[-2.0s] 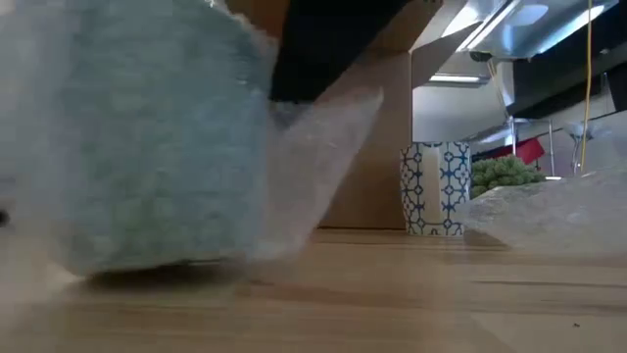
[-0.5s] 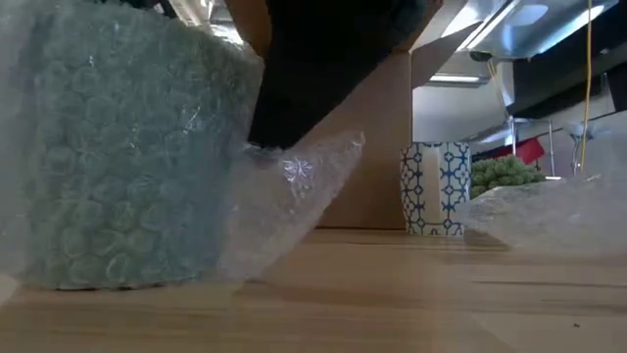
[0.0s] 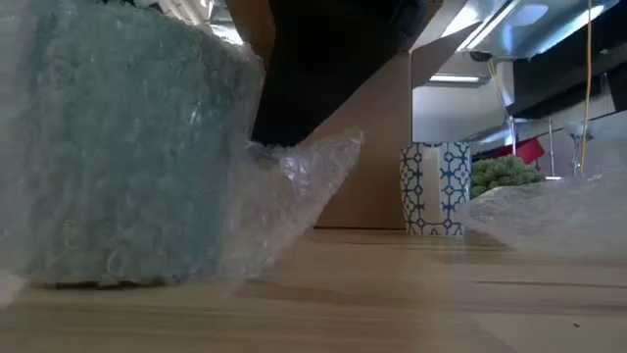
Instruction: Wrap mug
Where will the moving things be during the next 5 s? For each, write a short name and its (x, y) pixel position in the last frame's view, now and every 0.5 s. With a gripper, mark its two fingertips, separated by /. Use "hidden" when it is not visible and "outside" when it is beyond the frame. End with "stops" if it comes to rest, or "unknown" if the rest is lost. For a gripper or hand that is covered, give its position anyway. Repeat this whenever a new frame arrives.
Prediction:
pale green mug: (132, 145) (117, 135) (116, 141) (118, 149) (139, 110) (169, 56) hidden hidden hidden hidden hidden
clear bubble wrap sheet: (149, 148) (147, 139) (157, 146) (167, 155) (191, 126) (226, 85) hidden hidden hidden hidden hidden
right gripper: (254, 158)/(267, 162) (267, 124)/(281, 128) outside outside (150, 52)/(181, 38) (178, 38)/(202, 25) outside outside outside outside outside

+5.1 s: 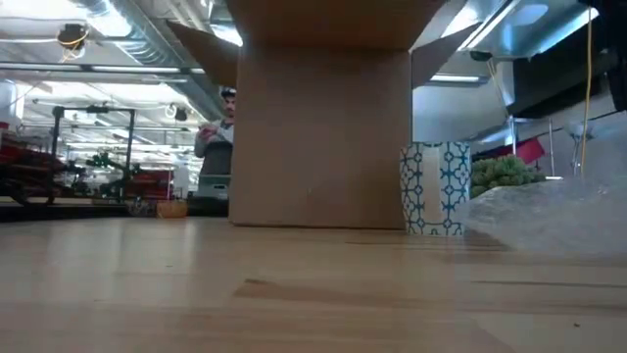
clear bubble wrap sheet: (563, 213) (563, 213) (563, 213) (563, 213) (563, 213) (563, 213) (563, 213) (561, 213) (558, 214) (551, 211) (437, 190)
left gripper: outside outside outside outside outside outside outside outside (61, 72)/(72, 64) (69, 70)/(79, 62) (107, 79)/(124, 70)
right gripper: outside outside outside outside outside (558, 106)/(524, 110) (574, 192)/(546, 194) (540, 199)/(521, 199) (493, 181)/(482, 178) (509, 223)/(492, 226) (373, 107)/(377, 105)

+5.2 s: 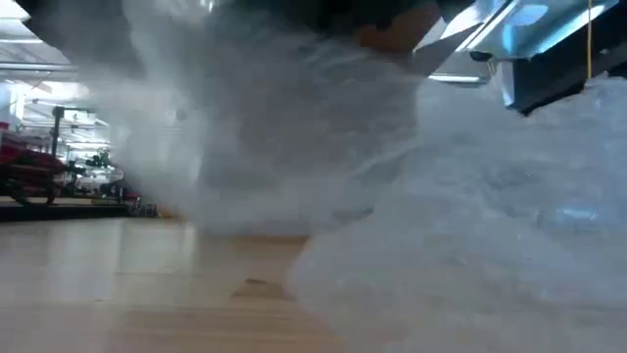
clear bubble wrap sheet: (392, 181) (400, 230) (402, 241) (402, 242) (402, 243) (387, 206) (372, 184) (333, 195) (314, 195) (316, 185) (318, 176)
left gripper: (122, 83)/(142, 74) (151, 152)/(159, 143) (146, 191)/(157, 181) (133, 222)/(149, 211) (120, 254)/(142, 241) outside outside (86, 36)/(96, 30) (69, 33)/(79, 27) (41, 27)/(52, 20) (13, 22)/(24, 14)
right gripper: (318, 61)/(331, 57) (370, 103)/(364, 62) (401, 125)/(390, 89) (427, 141)/(414, 121) (453, 157)/(439, 153) (464, 46)/(450, 40) (494, 137)/(472, 131) (519, 205)/(492, 200) (520, 211)/(493, 207) (522, 219)/(495, 218) (523, 227)/(497, 229)

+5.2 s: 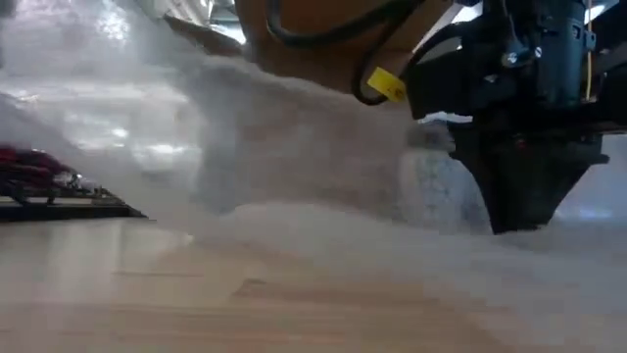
clear bubble wrap sheet: (318, 172) (320, 198) (322, 224) (323, 250) (316, 263) (313, 275) stops
left gripper: (2, 20)/(13, 12) (8, 69)/(20, 63) (14, 119)/(28, 114) (20, 169)/(35, 165) (0, 236)/(10, 229) outside (33, 137)/(45, 133) (72, 140)/(83, 134) (87, 141)/(97, 134) (81, 139)/(90, 132) (81, 139)/(90, 132)
right gripper: (524, 230)/(498, 233) (506, 229)/(485, 230) (488, 228)/(472, 227) (470, 227)/(458, 224) (478, 220)/(461, 224) (468, 196)/(451, 203) (432, 181)/(423, 175) outside (447, 62)/(440, 56) (449, 87)/(439, 80) (452, 128)/(438, 120)

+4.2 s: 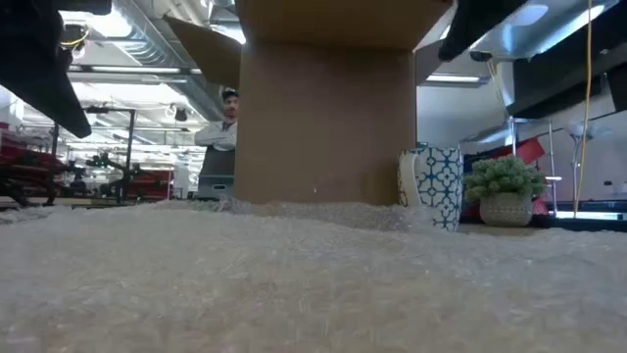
blue and white patterned mug: (430, 190) (430, 190) (430, 190) (430, 190) (432, 190) (432, 190) (436, 190) (452, 175) (435, 113) (353, 78) (299, 121)
right gripper: (447, 62)/(440, 56) (450, 103)/(439, 96) (453, 145)/(438, 136) (462, 175)/(446, 164) (467, 179)/(447, 167) (468, 167)/(450, 153) (461, 178)/(447, 164) (468, 189)/(459, 172) (447, 122)/(448, 105) (363, 77)/(369, 65) (308, 129)/(315, 116)

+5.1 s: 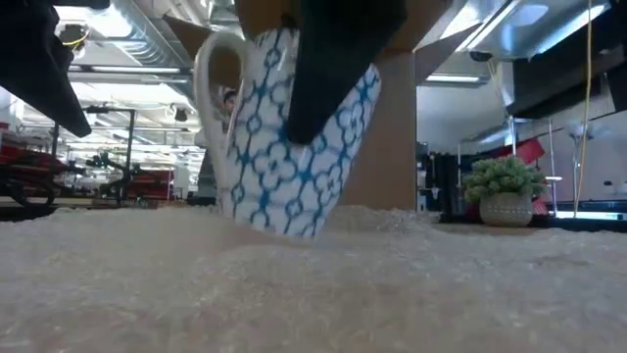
clear bubble wrap sheet: (313, 275) (313, 277) (313, 279) (313, 279) (313, 279) (313, 279) (313, 279) (313, 279) (333, 260) (369, 219) (320, 216)
blue and white patterned mug: (290, 133) (274, 143) (257, 153) (251, 157) stops
left gripper: (81, 138)/(90, 131) (81, 138)/(89, 131) (80, 138)/(88, 131) (79, 137)/(88, 131) (79, 136)/(89, 129) (79, 135)/(89, 128) (91, 136)/(101, 129) (111, 139)/(121, 132) (122, 140)/(132, 132) (119, 138)/(129, 130) (173, 113)/(182, 107)
right gripper: (299, 144)/(306, 131) (310, 100)/(311, 90) (321, 57)/(317, 48) outside outside outside outside outside outside (455, 47)/(465, 41) (349, 45)/(362, 41)

